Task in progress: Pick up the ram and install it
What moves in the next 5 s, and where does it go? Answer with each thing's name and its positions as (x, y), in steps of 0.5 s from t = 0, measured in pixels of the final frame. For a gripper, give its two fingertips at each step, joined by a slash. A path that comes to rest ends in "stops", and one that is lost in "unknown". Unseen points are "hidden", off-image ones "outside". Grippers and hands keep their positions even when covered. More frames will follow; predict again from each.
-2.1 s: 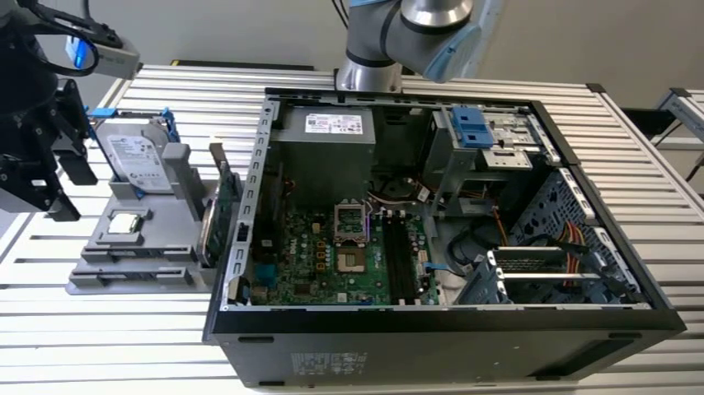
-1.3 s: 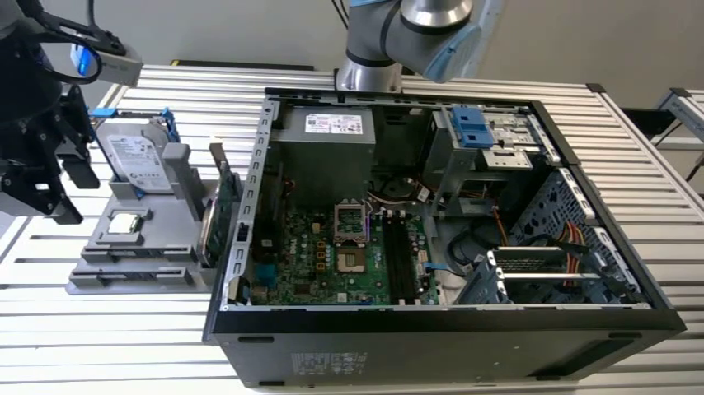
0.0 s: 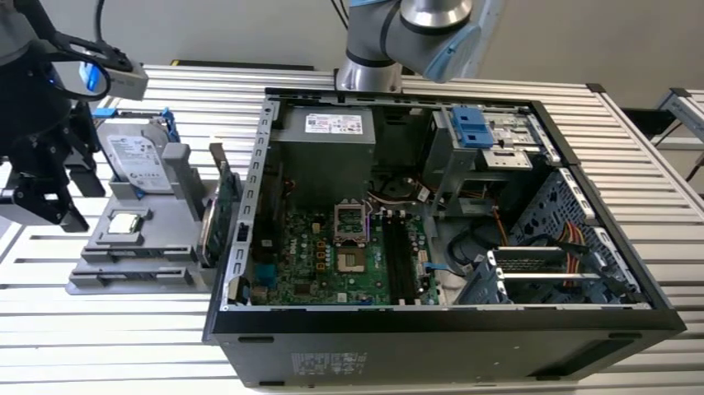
gripper: (97, 176)/(66, 240) (99, 179)/(68, 243) (101, 182)/(71, 245) (103, 185)/(74, 248) (105, 187)/(76, 250) (106, 189)/(78, 252) (106, 189)/(78, 252) (107, 191)/(79, 253) (109, 193)/(81, 255) (110, 194)/(83, 256) (113, 194)/(87, 256)

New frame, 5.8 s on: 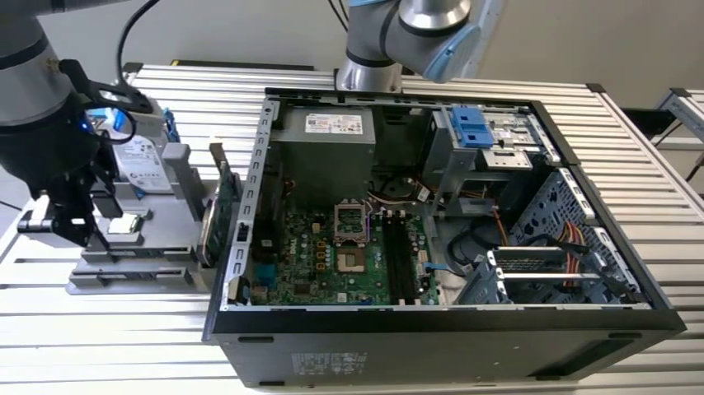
gripper: (116, 198)/(90, 259) (116, 201)/(90, 261) (116, 202)/(91, 262) (119, 204)/(94, 265) (119, 210)/(94, 272) (120, 216)/(96, 278) (122, 218)/(99, 281) (124, 221)/(101, 283) (126, 224)/(104, 285) (129, 226)/(107, 287) (131, 228)/(110, 289)

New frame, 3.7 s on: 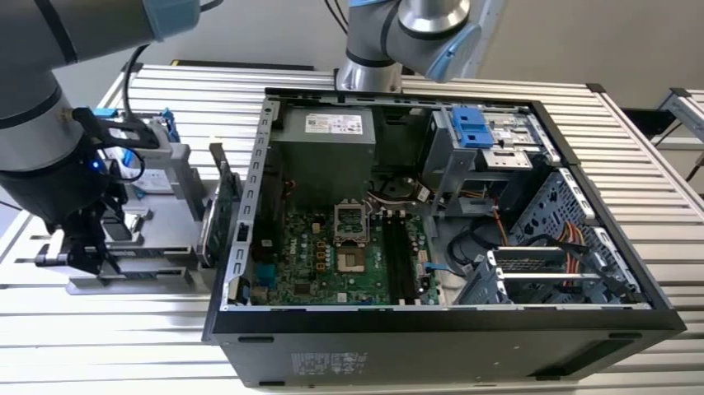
gripper: (125, 222)/(102, 284) (127, 225)/(105, 286) (129, 227)/(108, 288) (132, 229)/(111, 289) (134, 231)/(113, 291) (136, 233)/(115, 293) (138, 236)/(117, 295) (140, 238)/(119, 297) stops

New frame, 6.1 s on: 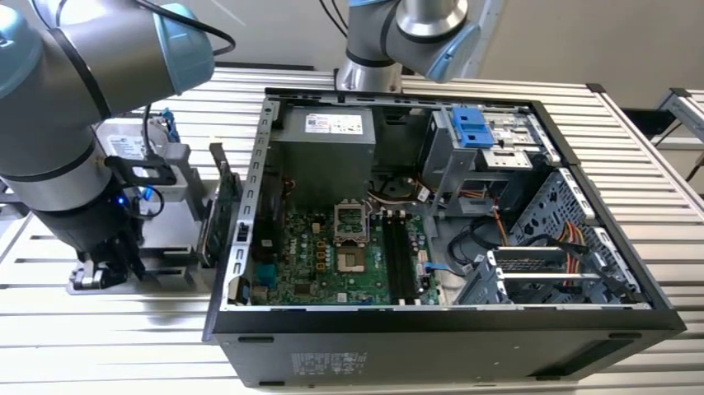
gripper: (142, 243)/(122, 302) (142, 244)/(122, 302) (136, 276)/(136, 276) (136, 276)/(136, 276) (136, 276)/(136, 276) (135, 276)/(135, 276) (134, 274)/(134, 274) (133, 273)/(133, 273) stops

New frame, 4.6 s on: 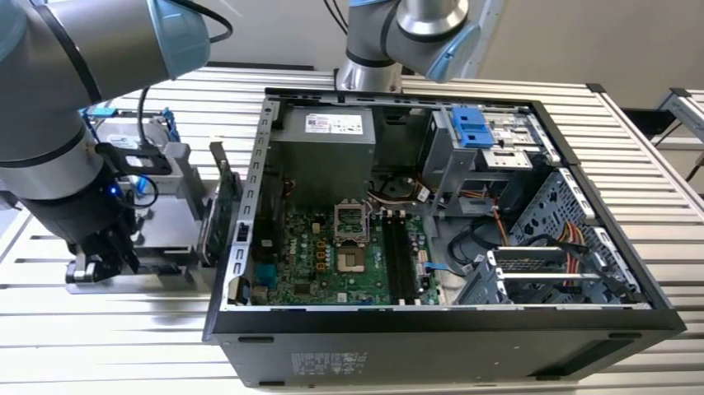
RAM stick: (124, 269) (123, 267) (122, 265) (120, 263) (119, 262) (117, 260) (116, 258) (115, 256) (114, 254) (112, 252) (110, 250)
gripper: (131, 270)/(131, 270) (130, 268)/(130, 268) (128, 267)/(128, 267) (127, 265)/(127, 265) (126, 263)/(126, 263) (124, 262)/(124, 262) (123, 260)/(123, 260) (121, 258)/(121, 258) (120, 256)/(120, 256) (118, 254)/(118, 254) (115, 251)/(115, 251)

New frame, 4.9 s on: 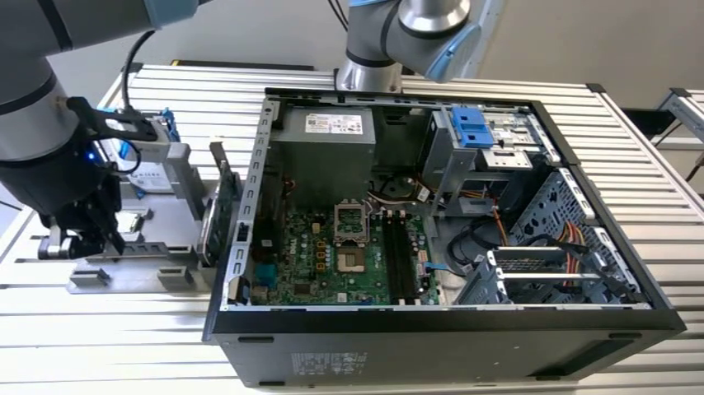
RAM stick: (110, 250) (108, 247) (106, 245) (105, 242) (103, 241) (102, 239) (102, 239) (102, 238) (101, 237) stops
gripper: (116, 251)/(116, 251) (114, 249)/(114, 249) (112, 247)/(112, 247) (110, 244)/(110, 244) (109, 242)/(109, 242) (108, 241)/(108, 241) (108, 241)/(108, 241) (107, 241)/(107, 241) (106, 239)/(106, 239) (104, 236)/(104, 236) (102, 234)/(102, 234)

